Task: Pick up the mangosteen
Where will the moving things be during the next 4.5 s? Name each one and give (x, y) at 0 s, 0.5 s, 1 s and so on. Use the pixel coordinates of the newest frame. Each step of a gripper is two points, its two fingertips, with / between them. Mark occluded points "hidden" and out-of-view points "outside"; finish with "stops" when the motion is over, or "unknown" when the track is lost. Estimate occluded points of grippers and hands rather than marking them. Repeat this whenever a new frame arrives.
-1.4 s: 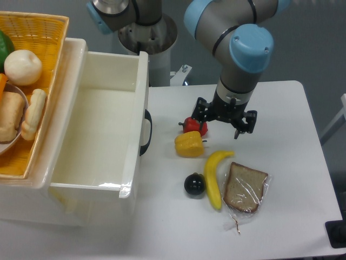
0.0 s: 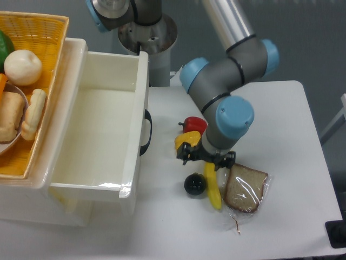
dark round mangosteen: (195, 184) (195, 184) (195, 184) (194, 184) (190, 184) (188, 184) (186, 183) (196, 171) (207, 160) (215, 151)
gripper: (214, 166)/(185, 161) (206, 178)/(177, 172) (207, 182)/(179, 176) (206, 184)/(178, 177) (201, 186)/(174, 179) (201, 186)/(174, 179) (195, 185)/(179, 181) (201, 181)/(188, 177) (212, 169)/(200, 162) (223, 153)/(211, 145)

